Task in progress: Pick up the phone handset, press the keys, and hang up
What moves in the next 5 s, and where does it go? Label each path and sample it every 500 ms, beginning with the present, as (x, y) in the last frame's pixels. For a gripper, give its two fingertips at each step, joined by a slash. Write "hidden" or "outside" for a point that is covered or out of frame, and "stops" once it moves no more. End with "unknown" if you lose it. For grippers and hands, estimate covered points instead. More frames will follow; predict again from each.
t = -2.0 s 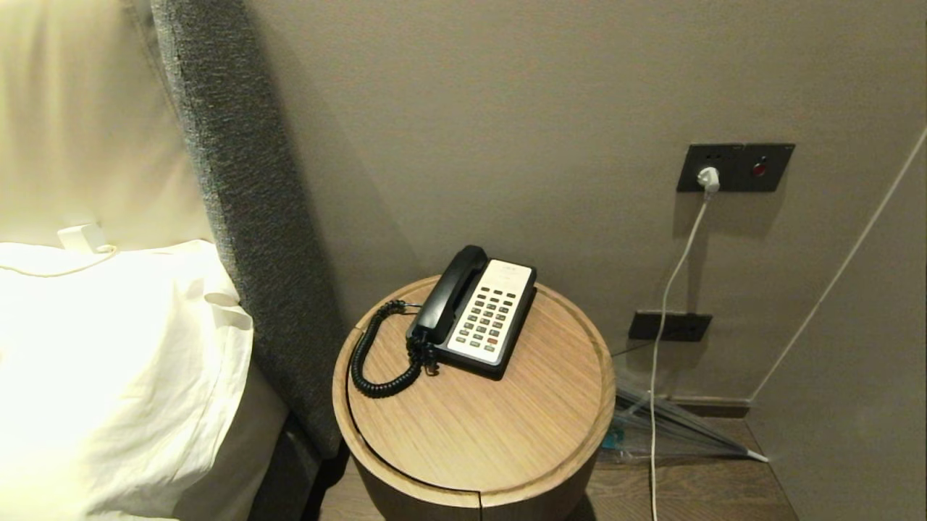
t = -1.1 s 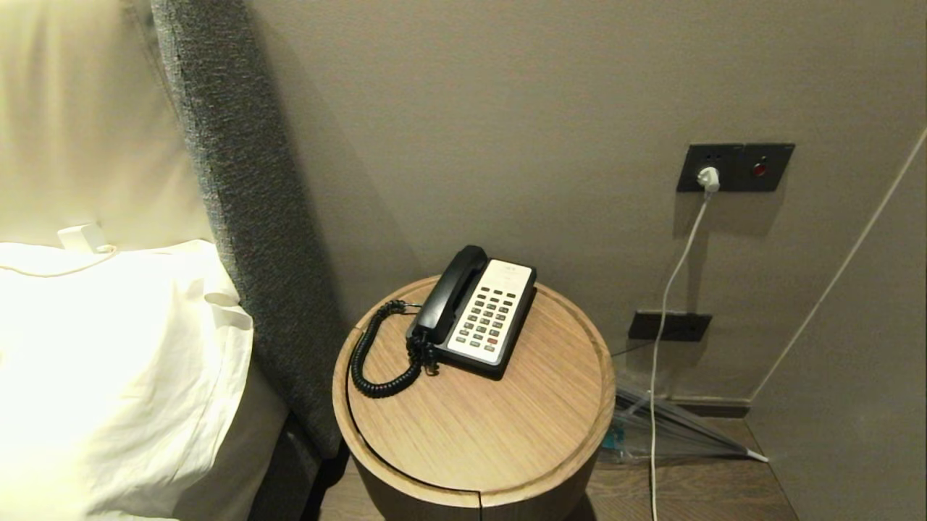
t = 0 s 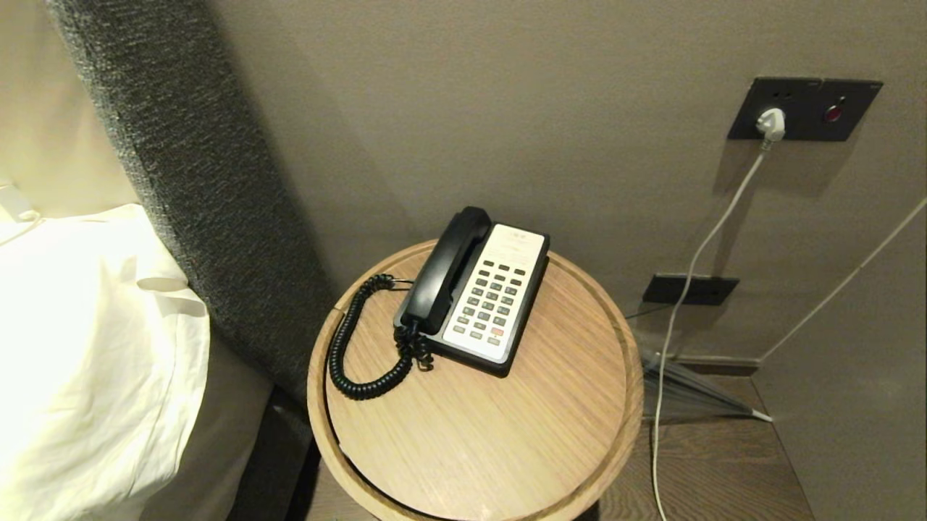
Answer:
black phone handset: (445, 269) (442, 257) (439, 247) (438, 246) (438, 246) (437, 246) (437, 246) (437, 246) (437, 246) (437, 246) (431, 242)
robot's left gripper: outside outside outside outside outside (80, 168)/(84, 169) (360, 225)/(370, 228) (387, 215)/(446, 243) (397, 222)/(470, 263) (406, 229)/(465, 262) (415, 238)/(447, 255)

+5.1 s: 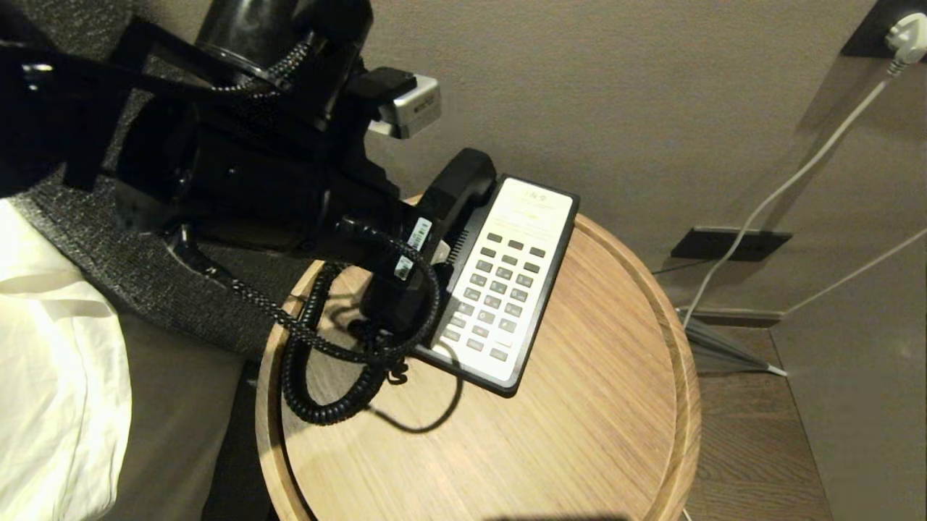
black phone handset: (427, 240) (323, 176) hidden hidden hidden hidden hidden hidden hidden hidden hidden
robot's left gripper: (410, 232)/(443, 249) (338, 161)/(381, 163) outside outside stops
robot's right gripper: outside outside outside outside outside outside outside (711, 210)/(712, 210) (552, 248)/(554, 247) (528, 260)/(530, 259) (527, 265)/(529, 265)

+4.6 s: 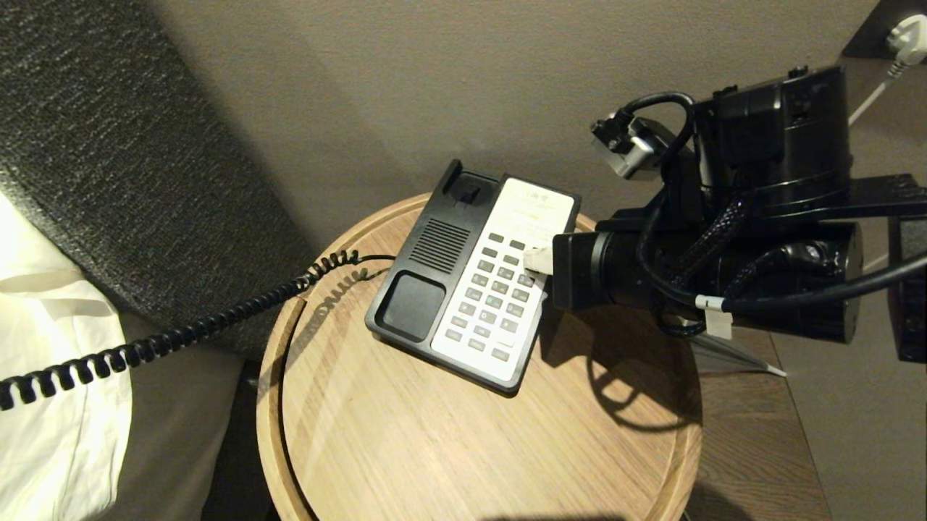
robot's right gripper: (528, 261)/(530, 260) (525, 267)/(527, 267) (526, 271)/(528, 271) (525, 281)/(526, 281) (523, 283)/(525, 282) (528, 280)/(530, 279) (527, 304)/(529, 304) (525, 308)/(527, 308) (523, 305)/(525, 304) (519, 311)/(520, 310) (511, 311)/(513, 311)

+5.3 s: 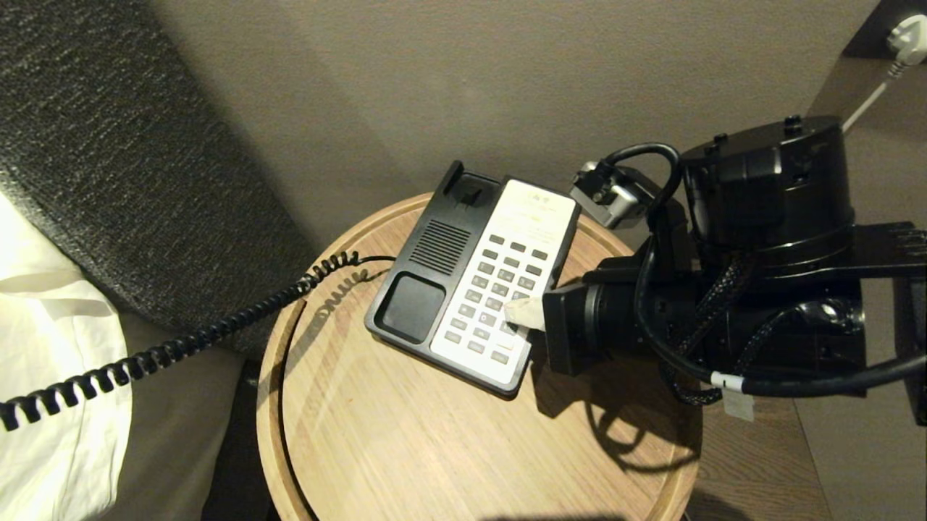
robot's right gripper: (509, 311)/(511, 310) (510, 322)/(511, 321) (506, 325)/(508, 325) (504, 328)/(506, 327) (500, 326)/(501, 325) (502, 324)/(504, 323) (498, 336)/(500, 335) (501, 346)/(503, 345) (502, 352)/(504, 351) (504, 362)/(506, 361) (505, 369)/(507, 368)

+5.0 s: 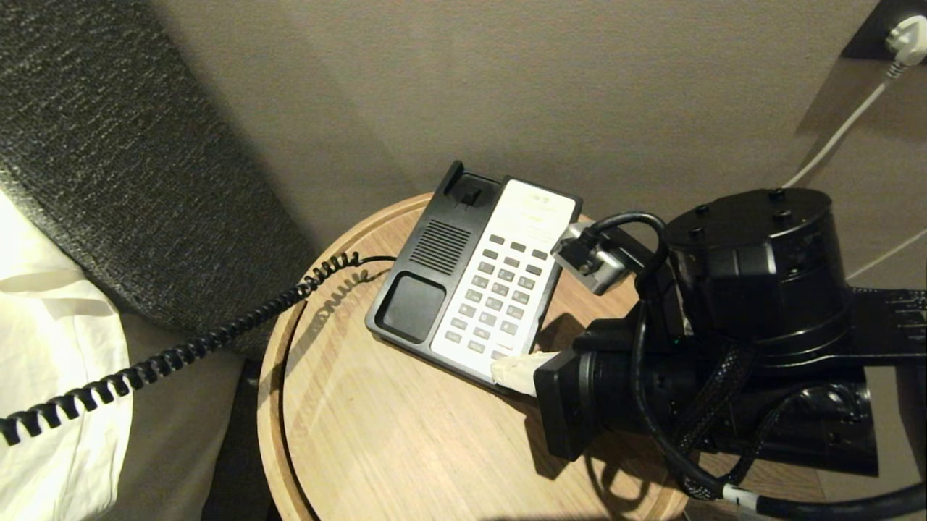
black phone handset: hidden hidden (17, 104) (137, 170) (320, 195) (395, 211) (416, 228) (430, 241) (437, 247) stops
robot's left gripper: outside outside outside (116, 195)/(148, 195) (317, 161)/(365, 162) (377, 207)/(424, 214) (404, 219)/(448, 227) (407, 230)/(449, 237) (419, 239)/(460, 247) (420, 251)/(457, 260) (419, 240)/(455, 249)
robot's right gripper: (505, 369)/(507, 368) (539, 354)/(540, 352) (600, 342)/(602, 341) (704, 299)/(706, 299) (777, 307)/(779, 307) (798, 306)/(800, 305) (806, 318)/(807, 318) (810, 321)/(812, 320) (807, 326)/(809, 326) stops

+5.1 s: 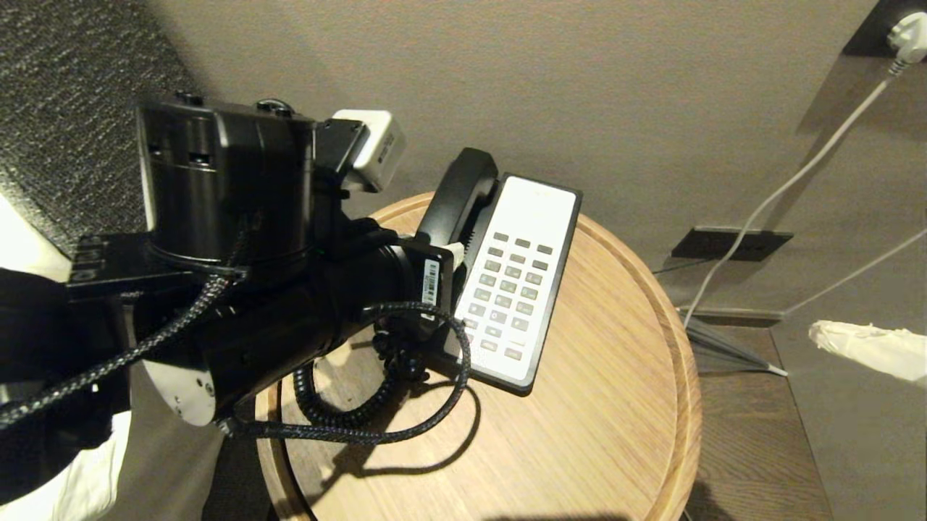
robot's left gripper: (419, 239)/(456, 247) (425, 237)/(461, 244) (430, 243)/(466, 251) (413, 234)/(481, 250) (395, 229)/(481, 248) (376, 221)/(438, 232) (262, 165)/(266, 164) (61, 112)/(62, 110) (15, 105)/(16, 102) (11, 117)/(11, 114) (3, 121)/(3, 119)
robot's right gripper: (813, 330)/(814, 329) (813, 331)/(814, 331) (813, 332)/(814, 331) (812, 341)/(814, 340) (815, 363)/(816, 362) (814, 351)/(815, 350) (693, 295)/(694, 294) (553, 327)/(555, 326) (531, 349)/(533, 348) (525, 353)/(527, 352) (516, 339)/(518, 339)

